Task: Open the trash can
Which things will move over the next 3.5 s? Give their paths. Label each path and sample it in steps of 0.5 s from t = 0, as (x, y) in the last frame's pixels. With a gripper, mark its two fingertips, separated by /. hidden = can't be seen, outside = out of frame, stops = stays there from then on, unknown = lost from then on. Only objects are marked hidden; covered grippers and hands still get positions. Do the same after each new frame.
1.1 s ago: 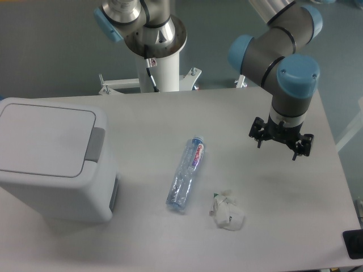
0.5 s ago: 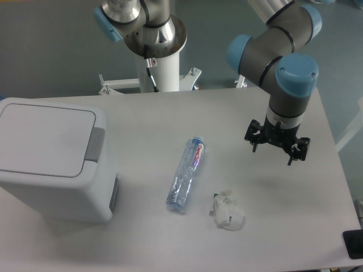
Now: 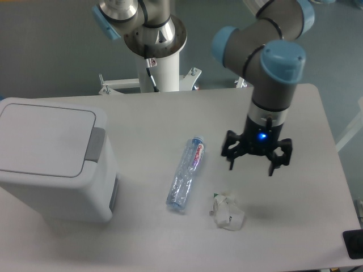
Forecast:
white trash can lid: (45, 140) (45, 140) (45, 140) (45, 140) (45, 140) (45, 140) (3, 117) (2, 121)
gripper: (273, 171)/(236, 166) (225, 175)/(184, 170) (157, 161)/(113, 150) (143, 158)/(101, 147) (138, 159)/(97, 148) (138, 159)/(97, 148) (139, 160)/(98, 150) (152, 162)/(109, 151)

